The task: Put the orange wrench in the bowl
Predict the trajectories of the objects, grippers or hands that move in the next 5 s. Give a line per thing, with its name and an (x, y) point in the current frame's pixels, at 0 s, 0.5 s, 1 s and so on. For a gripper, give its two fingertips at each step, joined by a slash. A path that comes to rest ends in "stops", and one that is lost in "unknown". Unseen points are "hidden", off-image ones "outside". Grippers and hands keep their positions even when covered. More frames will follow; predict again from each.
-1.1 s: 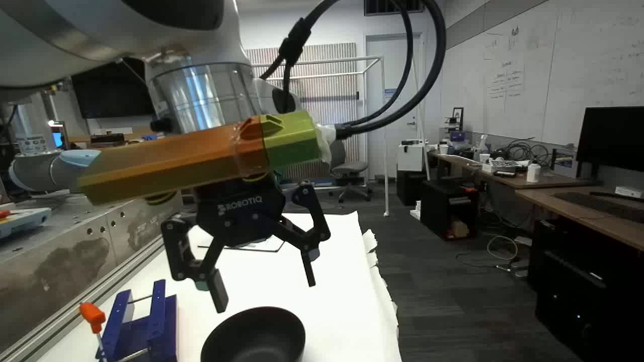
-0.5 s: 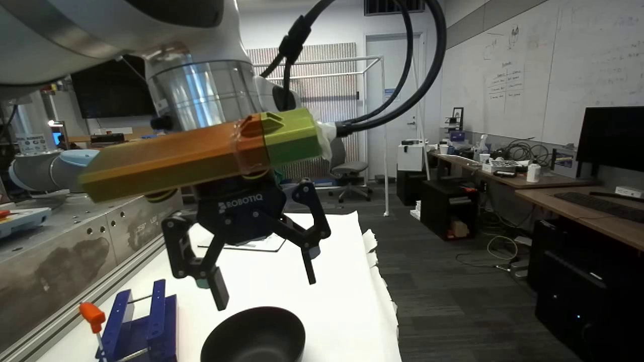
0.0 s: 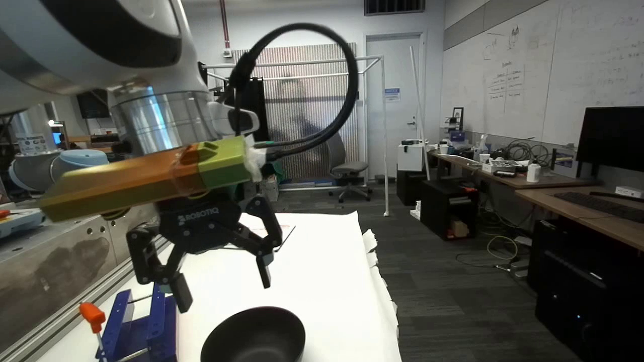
orange T-handle wrench: (98, 332) (98, 332) (98, 332) (98, 332) (98, 332) (98, 332) (101, 327) (95, 299) (90, 271) (137, 276) (197, 293)
blue tool stand: (140, 328) (140, 328) (140, 328) (140, 328) (140, 328) (141, 328) (144, 327) (148, 326) stops
gripper: (267, 286)/(191, 309) (206, 291)/(137, 316) (150, 290)/(75, 319) (128, 295)/(52, 328) (121, 307)/(49, 343) (104, 314)/(70, 333) (105, 314)/(91, 323) (103, 295)/(88, 303) (89, 255)/(73, 263) (132, 222)/(120, 231) (199, 276)/(188, 286)

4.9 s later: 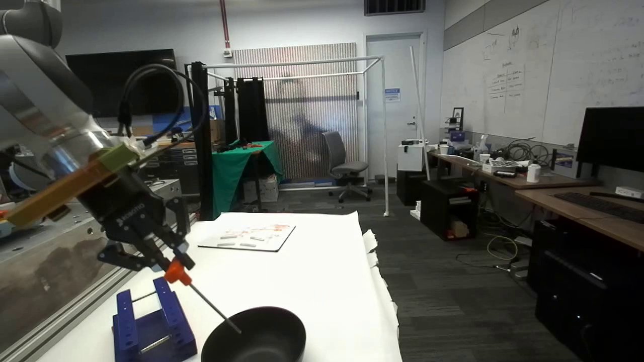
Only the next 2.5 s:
orange T-handle wrench: (195, 291) (211, 308) (226, 326) (236, 338) stops
gripper: (191, 268)/(180, 278) (230, 307)/(220, 315) (238, 318)/(228, 325) (237, 316)/(215, 332) (244, 284)/(201, 305) (232, 273)/(183, 286)

